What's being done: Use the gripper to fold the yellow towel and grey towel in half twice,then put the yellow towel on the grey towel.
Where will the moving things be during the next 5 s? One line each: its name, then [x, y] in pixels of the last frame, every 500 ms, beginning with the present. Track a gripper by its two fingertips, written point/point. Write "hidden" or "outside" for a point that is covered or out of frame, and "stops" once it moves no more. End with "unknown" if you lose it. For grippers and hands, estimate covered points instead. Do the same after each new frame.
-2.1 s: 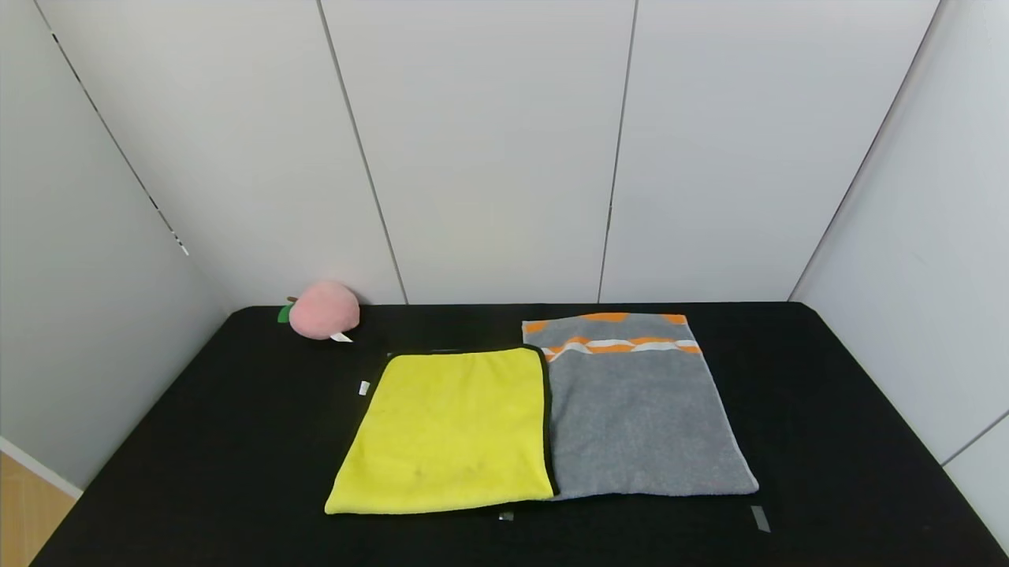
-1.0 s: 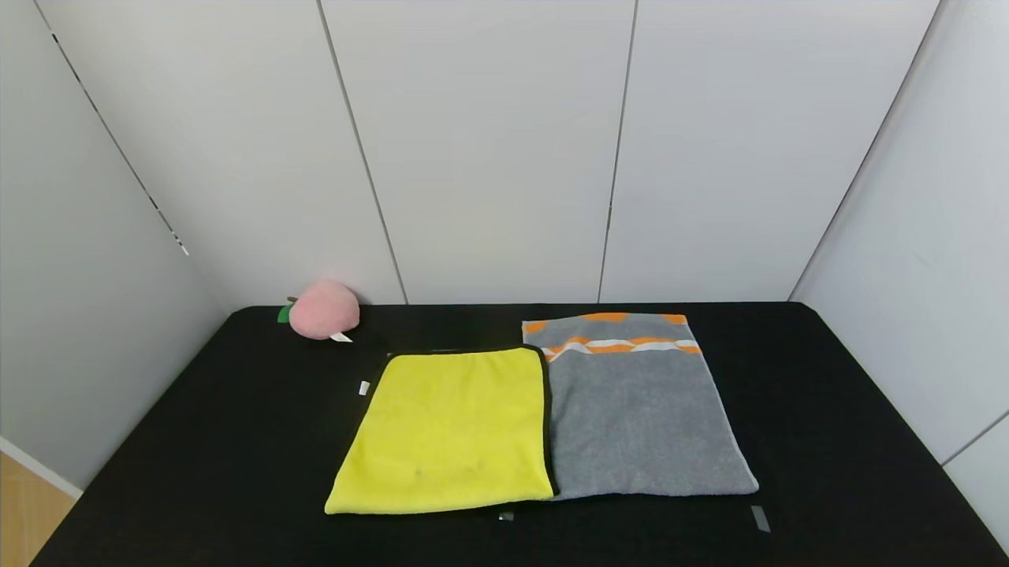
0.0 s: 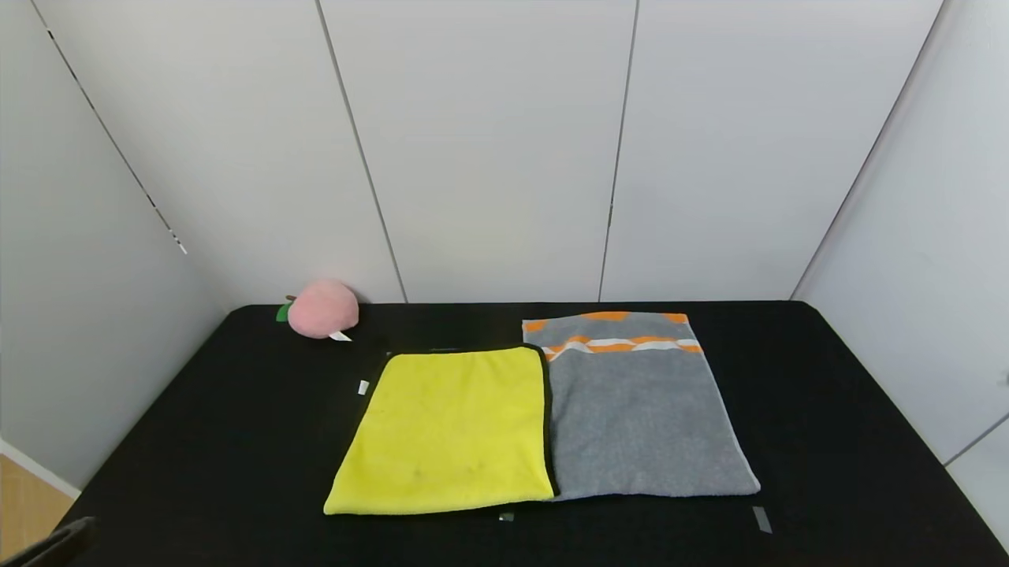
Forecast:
robot's left gripper: outside/[82, 515] [1, 461]/[115, 509] [58, 467]/[152, 540] [146, 455]/[222, 533] [200, 456]/[269, 523] [231, 427]/[300, 482] [235, 415]/[303, 460] [253, 444]/[311, 493] [285, 455]/[339, 499] [304, 471]/[355, 514] [324, 481]/[355, 508]
robot's right gripper: outside [979, 394]/outside [904, 396]/[972, 354] [784, 430]/[845, 375] [696, 440]/[754, 385] [642, 450]/[698, 396] [610, 452]/[666, 400] [574, 463]/[632, 410] [561, 474]/[619, 420] stops

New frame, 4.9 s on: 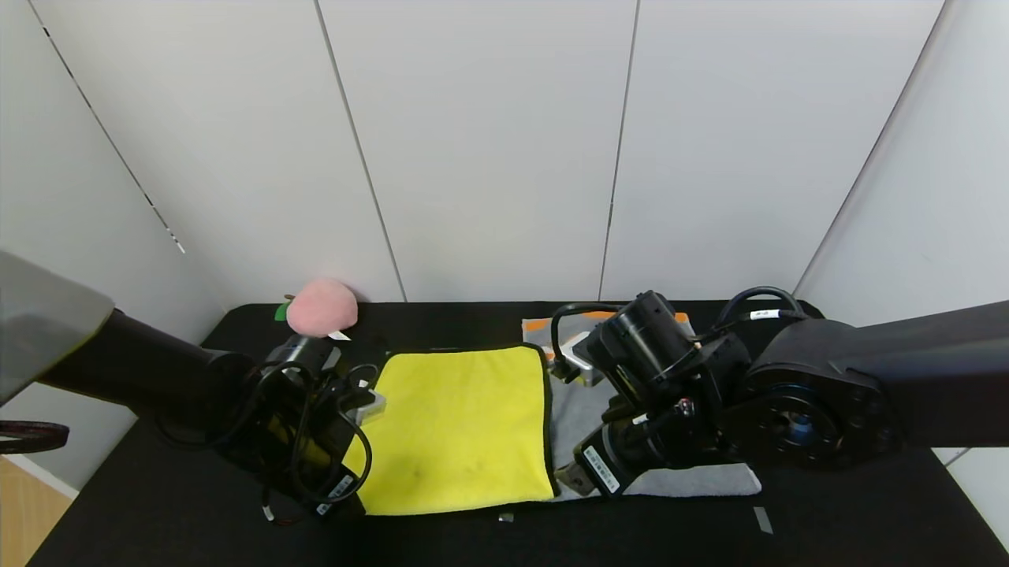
robot's left gripper: [322, 479]/[357, 509] [342, 496]/[345, 499] [342, 495]/[344, 497] [337, 486]/[339, 488] [330, 461]/[333, 462] [330, 452]/[333, 454] stops
robot's right gripper: [565, 471]/[624, 420] [567, 471]/[625, 420] [561, 480]/[619, 428] [540, 500]/[596, 443] [526, 516]/[581, 456] [509, 513]/[563, 454] [500, 509]/[553, 453] [501, 492]/[554, 441] [516, 479]/[543, 454] [524, 463]/[527, 460] [516, 460]/[520, 457]

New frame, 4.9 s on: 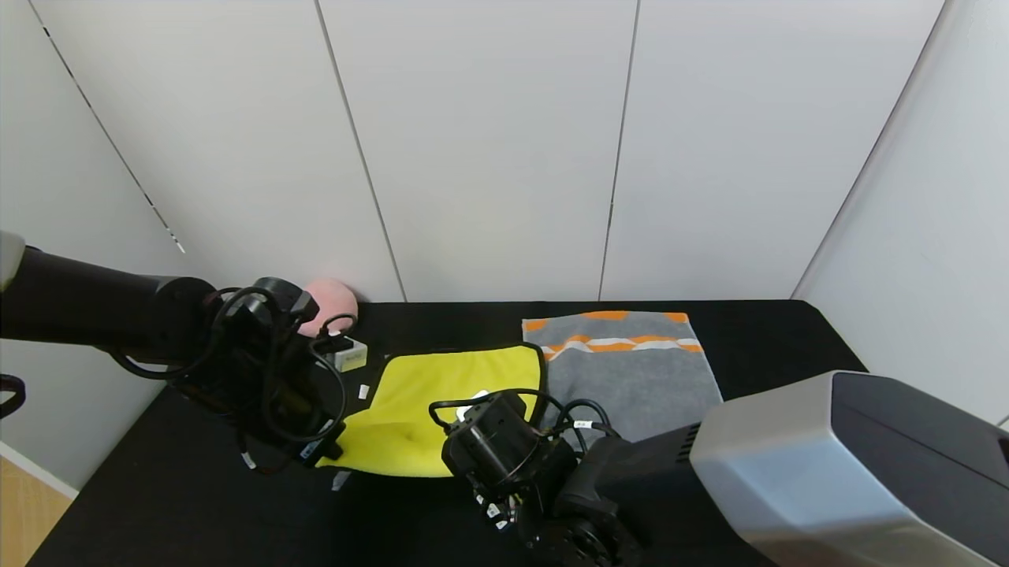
robot's right gripper: [517, 460]/[521, 457] [512, 463]/[516, 460] [514, 460]/[527, 451] [499, 469]/[541, 440] [497, 479]/[550, 441] [502, 484]/[559, 441] [503, 484]/[559, 441] [497, 497]/[556, 450] [512, 482]/[542, 459] [525, 471]/[528, 468] [527, 469]/[531, 466]

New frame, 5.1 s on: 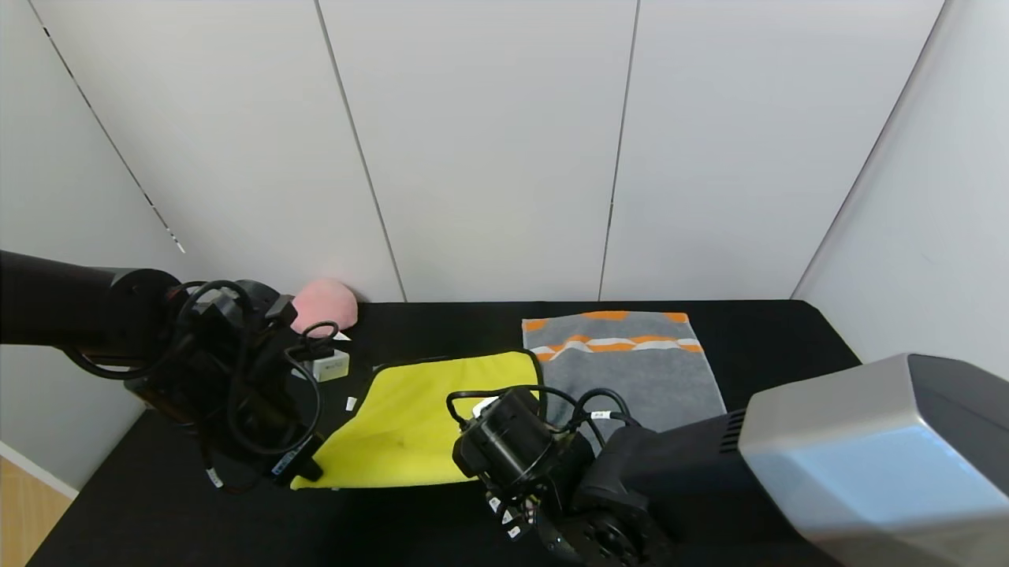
yellow towel: [432, 425] [411, 441] [399, 442] [395, 428] [400, 421] [408, 416] [415, 416] [415, 412] stops
robot's left gripper: [309, 470]/[312, 472] [285, 498]/[288, 500] [274, 498]/[277, 500] [256, 479]/[259, 480] [282, 443]/[286, 443] [307, 434]/[310, 434] [323, 420]/[326, 421] [310, 420]/[343, 421] [296, 410]/[346, 410] [293, 434]/[350, 431] [299, 440]/[358, 421]
robot's right gripper: [530, 469]/[534, 467] [535, 484]/[538, 481] [520, 444]/[524, 441] [498, 398]/[503, 395] [493, 377]/[496, 375] [506, 369]/[509, 367] [508, 370]/[511, 369] [497, 380]/[524, 369] [485, 381]/[533, 362] [484, 398]/[541, 376] [495, 411]/[561, 385]

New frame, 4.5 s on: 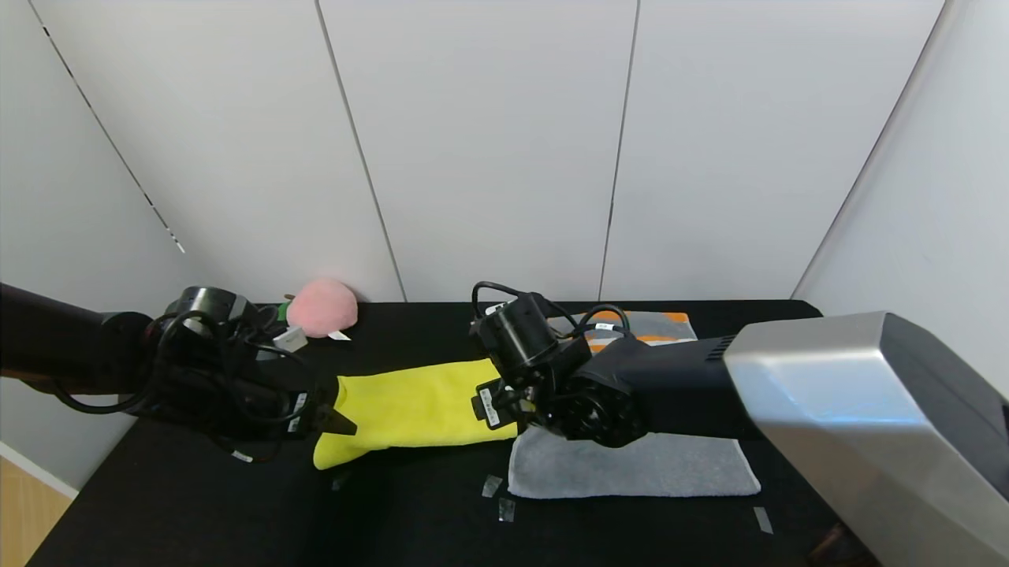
yellow towel: [418, 406] [418, 406] [418, 406] [418, 406] [419, 406] [421, 407] [416, 409] [394, 411] [379, 410] [400, 412] [423, 415]
robot's left gripper: [293, 433]/[349, 431] [299, 440]/[358, 421] [299, 443]/[359, 423] [313, 442]/[371, 420] [319, 441]/[376, 418] [339, 433]/[361, 424] [346, 425]/[350, 424] [307, 418]/[312, 418] [303, 397]/[307, 397] [358, 388]/[363, 389] [412, 398]/[416, 399]
robot's right gripper: [484, 396]/[541, 375] [494, 411]/[559, 385] [496, 408]/[565, 381] [501, 412]/[570, 384] [505, 415]/[574, 387] [505, 416]/[574, 388] [504, 417]/[572, 390] [502, 420]/[571, 392] [506, 425]/[574, 397] [522, 421]/[590, 396] [528, 421]/[597, 399]

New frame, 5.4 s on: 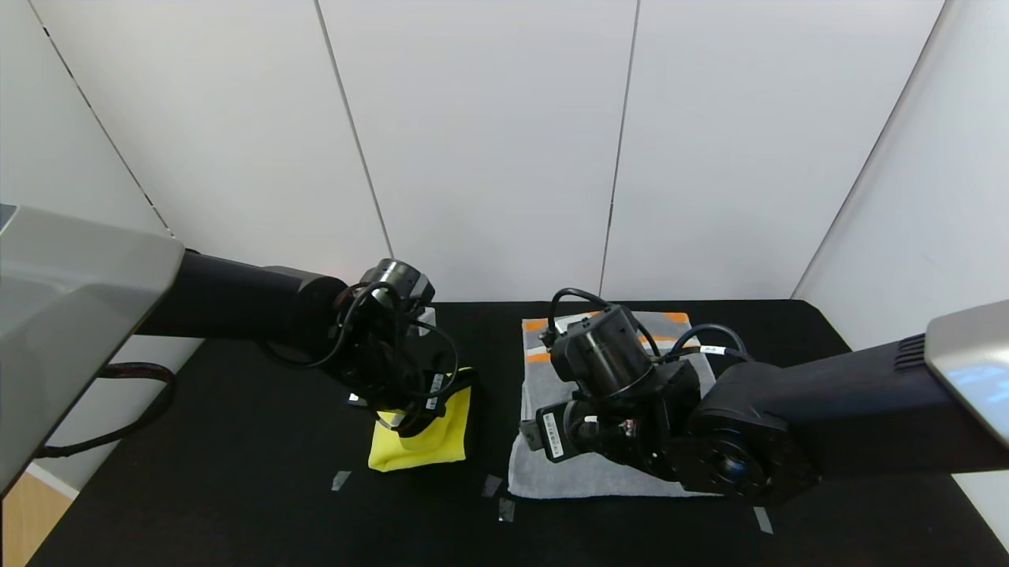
robot's left gripper: [407, 406]/[436, 410] [407, 389]/[460, 393] [421, 405]/[483, 422] [457, 438]/[520, 481] [474, 457]/[535, 510] [483, 470]/[541, 525] [501, 462]/[557, 513] [503, 456]/[557, 507] [505, 457]/[557, 509] [511, 463]/[548, 500] [526, 481]/[529, 483]
robot's right gripper: [530, 423]/[599, 401] [533, 423]/[602, 402] [576, 426]/[644, 402] [668, 440]/[729, 407] [732, 460]/[789, 424] [742, 483]/[797, 449] [737, 492]/[791, 458] [727, 500]/[778, 463] [720, 503]/[769, 465] [723, 497]/[759, 470] [738, 483]/[741, 481]

